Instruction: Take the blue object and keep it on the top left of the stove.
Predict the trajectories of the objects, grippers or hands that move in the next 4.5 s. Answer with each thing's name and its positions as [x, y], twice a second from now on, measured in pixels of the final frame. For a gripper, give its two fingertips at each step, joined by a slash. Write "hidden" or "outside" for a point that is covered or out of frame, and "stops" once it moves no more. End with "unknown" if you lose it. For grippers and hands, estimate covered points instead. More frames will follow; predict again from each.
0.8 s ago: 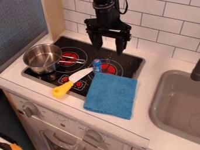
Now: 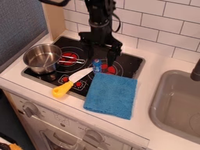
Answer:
small blue can: [97, 66] [97, 67] [98, 67] [104, 67] [102, 45] [94, 23] [78, 27] [68, 37] stops
black robot gripper: [89, 60]/[110, 66] [89, 69]/[107, 74] [92, 72]/[105, 75] [99, 71]/[110, 73] [97, 50]/[108, 51] [89, 29]/[100, 30] [74, 32]/[84, 33] [63, 41]/[74, 42] [62, 42]/[78, 43] [61, 43]/[81, 44]

